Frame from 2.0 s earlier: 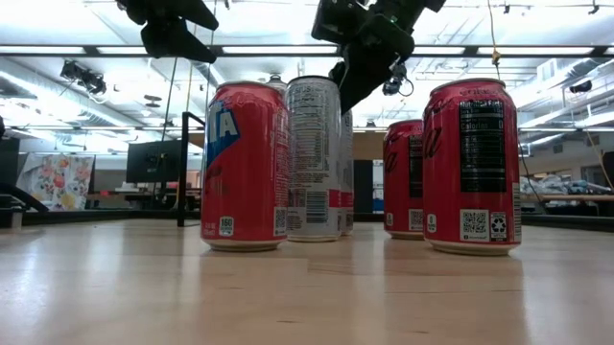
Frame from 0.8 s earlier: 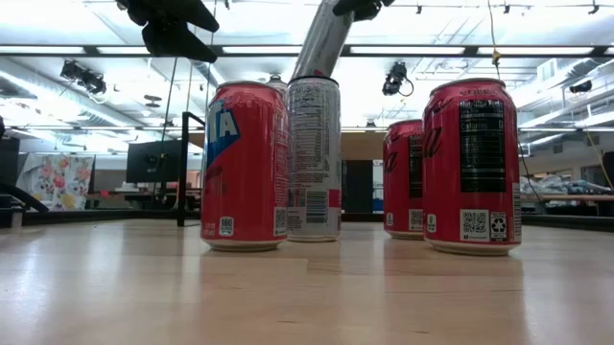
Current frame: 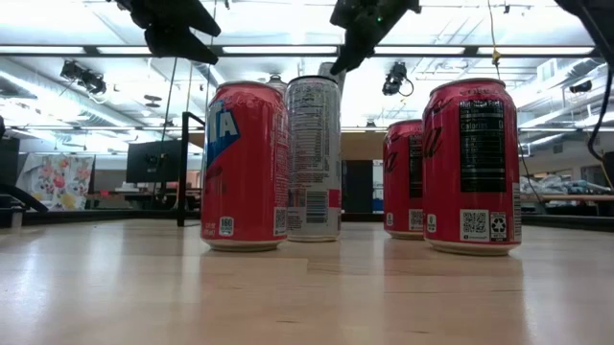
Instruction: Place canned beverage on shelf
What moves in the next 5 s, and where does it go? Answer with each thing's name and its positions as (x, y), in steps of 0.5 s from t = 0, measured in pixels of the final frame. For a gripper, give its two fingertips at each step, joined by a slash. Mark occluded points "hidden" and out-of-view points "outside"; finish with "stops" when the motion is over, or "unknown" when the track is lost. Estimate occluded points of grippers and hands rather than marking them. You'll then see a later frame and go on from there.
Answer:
robot's left gripper: (218, 60)/(221, 32) (217, 61)/(222, 31) (217, 62)/(222, 32) (217, 62)/(222, 32) (215, 64)/(220, 35) (214, 65)/(219, 38) (214, 66)/(219, 38) (211, 71)/(219, 53) (208, 67)/(214, 51) (210, 67)/(218, 45) (210, 67)/(218, 45)
robot's right gripper: (330, 70)/(327, 76) (326, 72)/(322, 78) (324, 69)/(319, 77) (321, 72)/(317, 77) (330, 57)/(326, 64) (332, 92)/(332, 98) (335, 101)/(334, 105) (338, 74)/(337, 79) (303, 89)/(303, 88) (312, 37)/(298, 59) (308, 62)/(297, 84)

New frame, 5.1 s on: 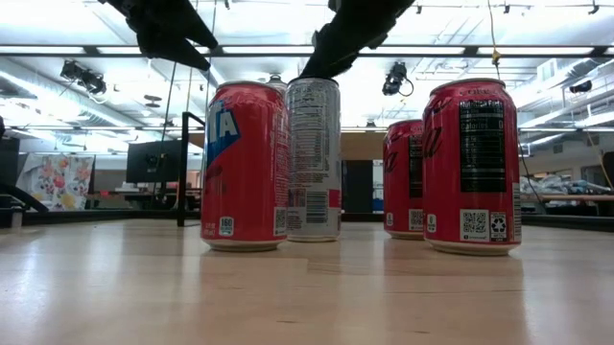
tall slim silver can: (314, 159) (311, 156) (307, 124) (307, 84) (311, 84) (316, 85) (318, 88) (319, 88) (319, 88) (316, 89) (313, 89)
robot's right gripper: (308, 72)/(298, 92) (303, 102)/(296, 115) (300, 79)/(294, 91) (307, 21)/(305, 32) (313, 40)/(313, 48) (315, 45)/(314, 56) (313, 48)/(313, 60) (311, 36)/(312, 47) (339, 69)/(343, 72) (335, 96)/(343, 98) (333, 102)/(340, 102)

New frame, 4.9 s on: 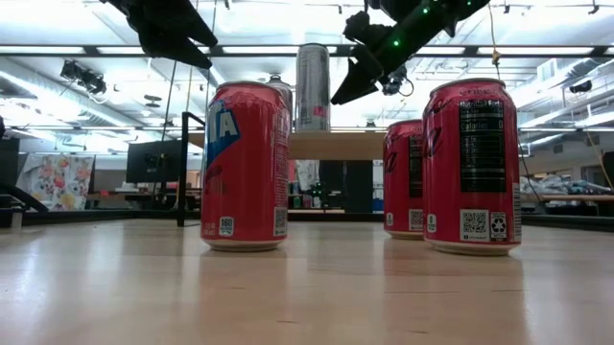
red Coca-Cola can: (411, 179) (411, 179) (411, 179) (407, 172) (390, 135) (373, 99) (365, 89) (358, 104) (352, 108) stops
robot's left gripper: (212, 65)/(217, 43) (211, 67)/(214, 41) (218, 59)/(216, 25) (216, 62)/(214, 28) stops
robot's right gripper: (331, 102)/(338, 103) (348, 84)/(351, 89) (393, 103)/(382, 117) (414, 128)/(397, 142) (409, 148)/(398, 157) (373, 71)/(366, 83) (362, 67)/(363, 75) (354, 90)/(357, 96) (347, 93)/(350, 99) (351, 89)/(354, 96) (345, 96)/(349, 103)

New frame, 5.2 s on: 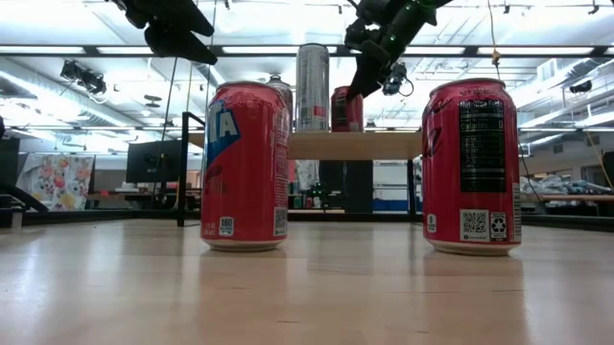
robot's left gripper: (217, 61)/(214, 32) (217, 61)/(214, 31) (225, 68)/(232, 55) (257, 87)/(267, 98) (264, 100)/(276, 113) (271, 109)/(283, 117) (268, 118)/(279, 127) (270, 120)/(281, 127) (261, 107)/(270, 116) (237, 115)/(246, 126) (232, 120)/(241, 131)
robot's right gripper: (345, 97)/(349, 103) (351, 99)/(354, 104) (366, 81)/(370, 79) (381, 56)/(390, 53) (381, 50)/(390, 49) (374, 45)/(383, 46) (373, 42)/(382, 44) stops

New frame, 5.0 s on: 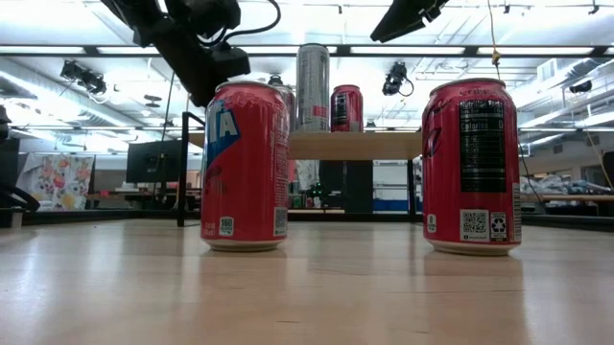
red Coca-Cola can: (471, 168) (471, 168) (471, 168) (471, 168) (461, 156) (443, 138) (426, 119) (399, 98) (370, 77) (357, 90) (352, 98)
robot's left gripper: (232, 120)/(241, 131) (237, 119)/(246, 129) (247, 98)/(254, 105) (250, 84)/(254, 85) (251, 82)/(254, 79) (247, 79)/(250, 75) (240, 60)/(244, 54) stops
robot's right gripper: (371, 39)/(380, 42) (374, 41)/(382, 44) (372, 31)/(372, 41) (384, 36)/(367, 61) (475, 29)/(416, 74) (512, 142)/(442, 152) (452, 128)/(419, 137) (408, 47)/(398, 68) (373, 53)/(366, 63) (361, 89)/(360, 94) (352, 93)/(351, 99)

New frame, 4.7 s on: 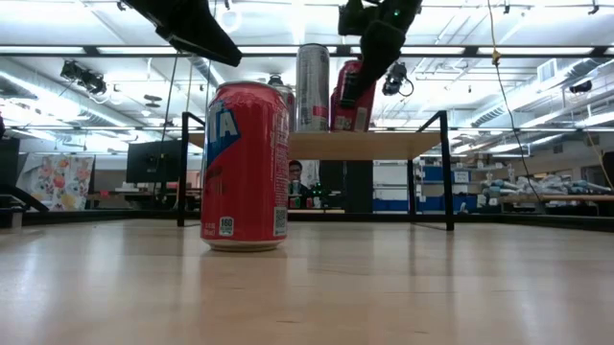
red and black soda can: hidden hidden hidden hidden hidden hidden (612, 171) (572, 166) (470, 160) (452, 178) (450, 179)
robot's right gripper: (357, 95)/(356, 99) (352, 95)/(352, 99) (363, 86)/(362, 86) (421, 50)/(412, 64) (555, 84)/(535, 102) outside outside (575, 144)/(568, 155) (488, 138)/(457, 150) (477, 157)/(433, 165) (466, 141)/(440, 153)

